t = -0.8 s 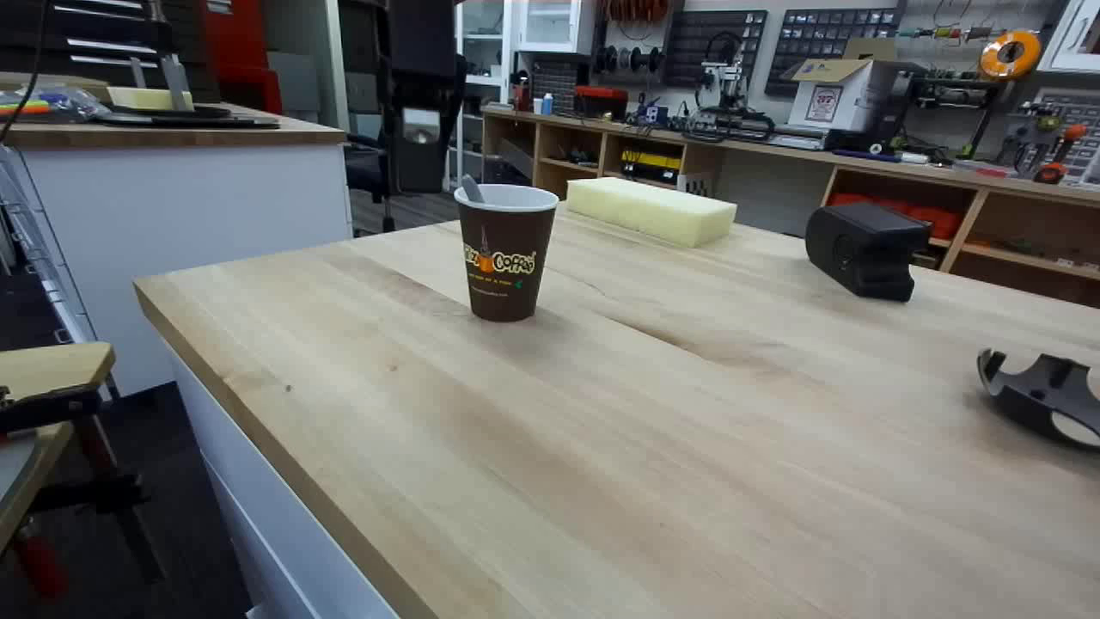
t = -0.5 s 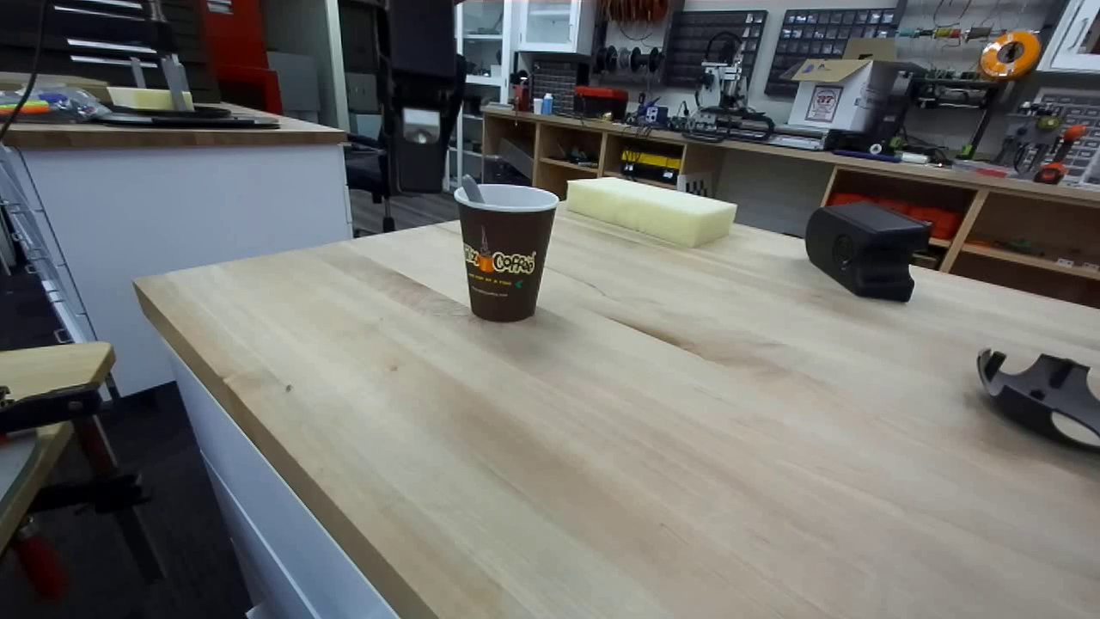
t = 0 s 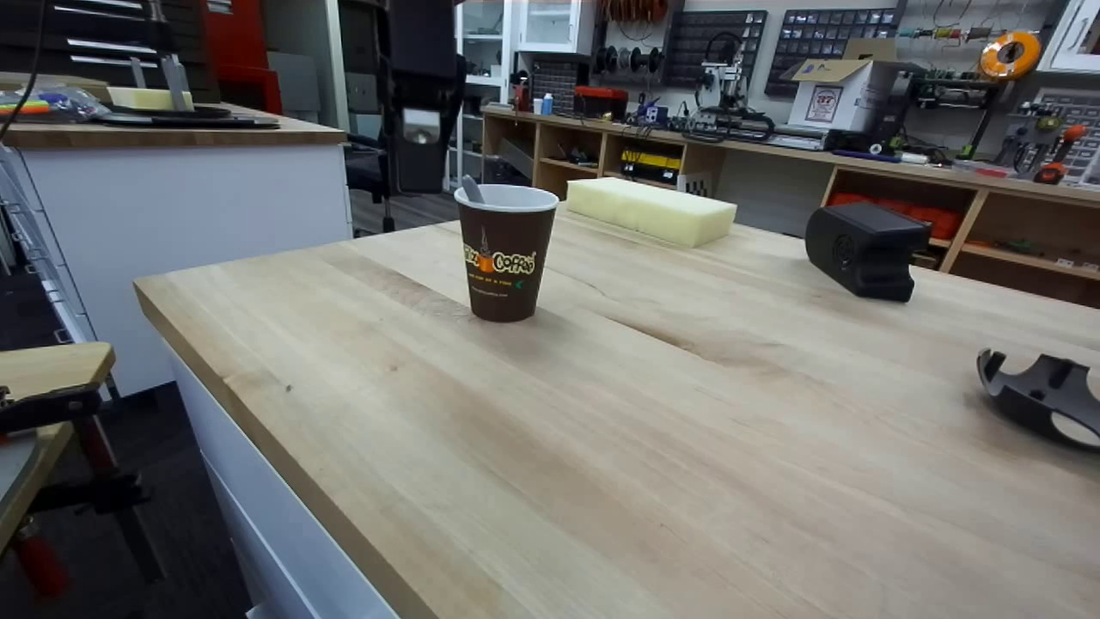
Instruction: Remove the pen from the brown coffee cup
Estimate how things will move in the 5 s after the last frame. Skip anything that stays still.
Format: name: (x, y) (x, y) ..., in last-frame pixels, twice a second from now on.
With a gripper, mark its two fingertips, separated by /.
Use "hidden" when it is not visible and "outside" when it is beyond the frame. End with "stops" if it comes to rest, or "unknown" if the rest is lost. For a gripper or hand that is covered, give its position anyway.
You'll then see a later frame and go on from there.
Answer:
black robot gripper: (394, 194)/(419, 191) (405, 164)/(452, 142) (410, 160)/(483, 148) (415, 159)/(515, 157) (426, 168)/(516, 176) (442, 191)/(491, 198) (462, 194)/(488, 198) (469, 191)/(493, 194) (449, 184)/(512, 193) (465, 182)/(504, 189) (460, 182)/(502, 189)

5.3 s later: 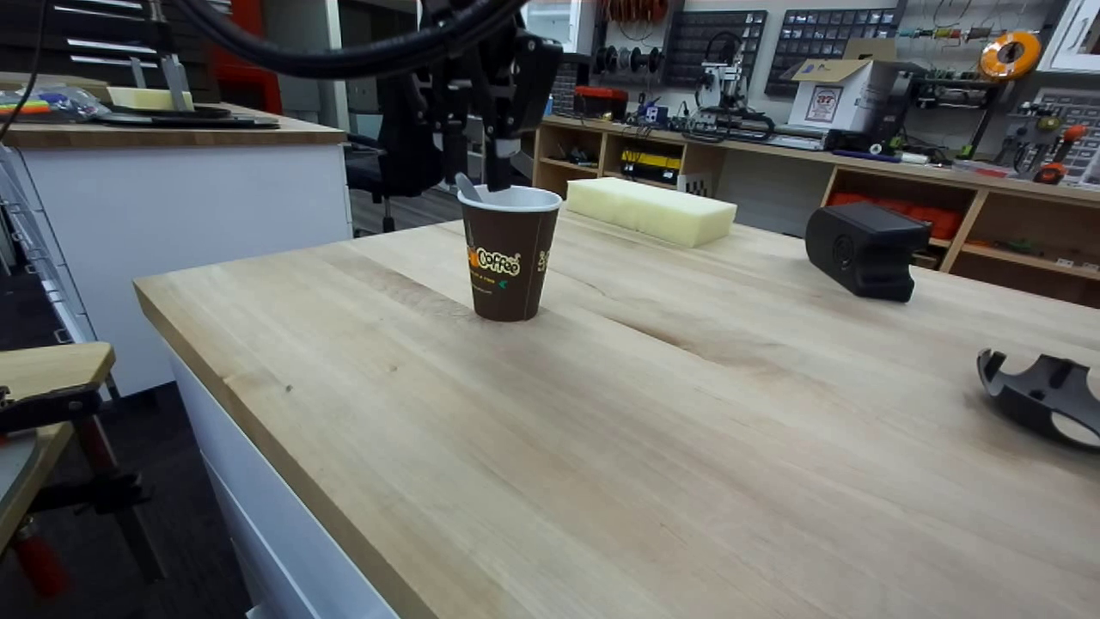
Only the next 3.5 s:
gray marker pen with black cap: (493, 241) (495, 241) (493, 219) (491, 196) (506, 170) (569, 138) (631, 106) (580, 309)
black robot gripper: (456, 182)/(500, 189) (462, 187)/(486, 191) (462, 164)/(484, 167) (461, 139)/(483, 141) (473, 111)/(495, 111) (520, 76)/(541, 71) (566, 41)/(587, 31) (542, 44)/(589, 84)

